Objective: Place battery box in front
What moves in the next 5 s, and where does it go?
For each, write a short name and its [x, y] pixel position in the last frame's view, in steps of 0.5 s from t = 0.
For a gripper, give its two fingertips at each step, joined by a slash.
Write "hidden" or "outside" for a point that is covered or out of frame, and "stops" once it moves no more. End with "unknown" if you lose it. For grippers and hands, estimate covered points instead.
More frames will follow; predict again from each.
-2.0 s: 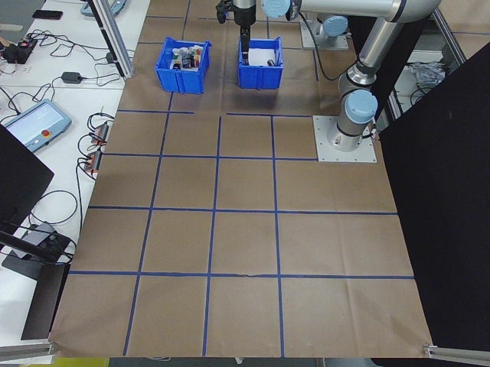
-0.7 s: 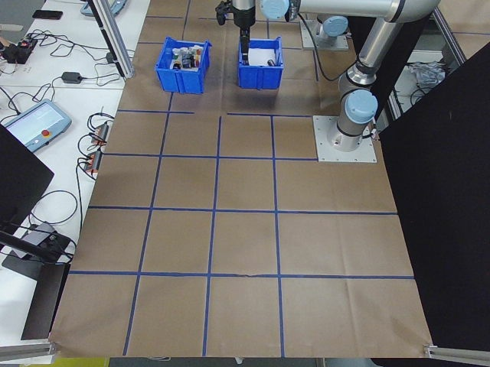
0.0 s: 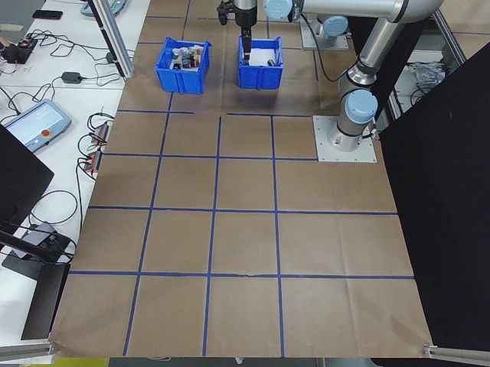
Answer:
blue bin with colorful buttons: [183, 66] [183, 66] [183, 66] [183, 66] [183, 66] [183, 66] [183, 66] [183, 66] [183, 66] [184, 66] [180, 51]
robot's left gripper: [246, 59]/[246, 45] [252, 58]/[245, 45] [267, 57]/[251, 48] [287, 53]/[267, 50] [294, 52]/[275, 52] [292, 54]/[274, 54] [289, 54]/[271, 54] [289, 57]/[272, 58] [287, 59]/[274, 59] [282, 59]/[277, 59] [277, 57]/[276, 57]
robot's right gripper: outside outside outside outside [216, 14]/[201, 9] [210, 38]/[192, 35] [214, 52]/[196, 51] [213, 61]/[194, 59] [207, 63]/[200, 62] [205, 61]/[203, 60] [203, 55]/[200, 55]

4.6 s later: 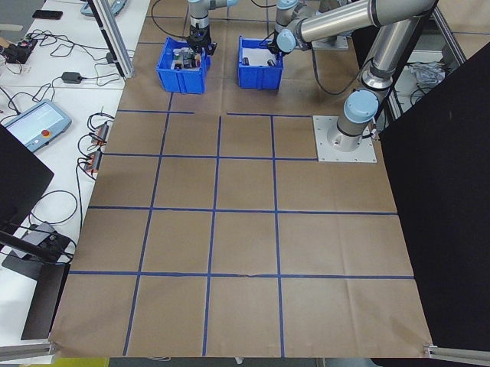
blue bin with white liner and batteries: [260, 63] [257, 62] [253, 60] [244, 64] [230, 71] [217, 78] [202, 73] [186, 67] stops
blue bin with colorful buttons: [184, 66] [179, 48] [174, 30] [182, 19] [200, 11] [217, 3] [225, 4] [232, 6] [232, 6] [232, 7] [235, 10]
robot's left gripper: [281, 59]/[277, 59] [277, 57]/[275, 56] [274, 55]/[272, 55] [270, 61]/[268, 60] [261, 72]/[259, 71] [243, 78]/[241, 78] [223, 71]/[220, 71] [209, 63]/[207, 63] [208, 57]/[205, 57] [212, 55]/[201, 54] [216, 52]/[201, 48]
robot's right gripper: [205, 60]/[202, 60] [202, 53]/[200, 52] [196, 31]/[193, 30] [198, 2]/[195, 2] outside outside outside outside outside outside outside

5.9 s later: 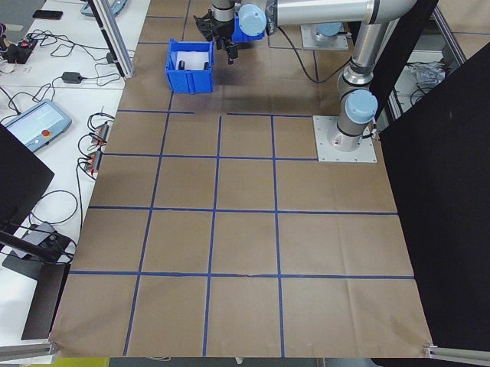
blue bin with colorful buttons: [246, 19] [249, 30] [251, 41] [252, 48] [252, 55] [253, 58] [253, 61] stops
robot's left gripper: [230, 64]/[221, 50] [228, 64]/[228, 49] [239, 58]/[240, 43] [245, 63]/[245, 47] [244, 66]/[244, 50] [245, 66]/[245, 52] [243, 64]/[243, 49] stops
robot's right gripper: [260, 11]/[258, 11] [265, 23]/[263, 23] [269, 31]/[267, 31] [271, 42]/[269, 41] [272, 48]/[270, 47] [273, 49]/[270, 49] [277, 48]/[265, 46] [275, 34]/[257, 28] [258, 10]/[243, 1] outside outside

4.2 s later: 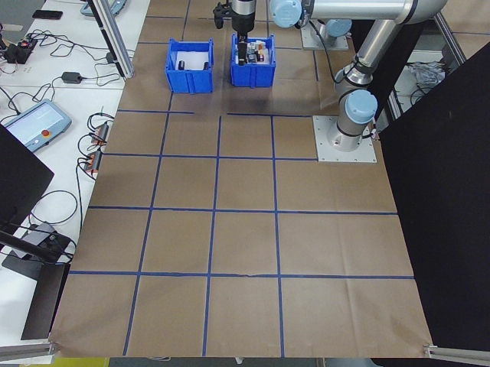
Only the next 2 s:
robot's right gripper: [252, 4]/outside outside outside outside outside

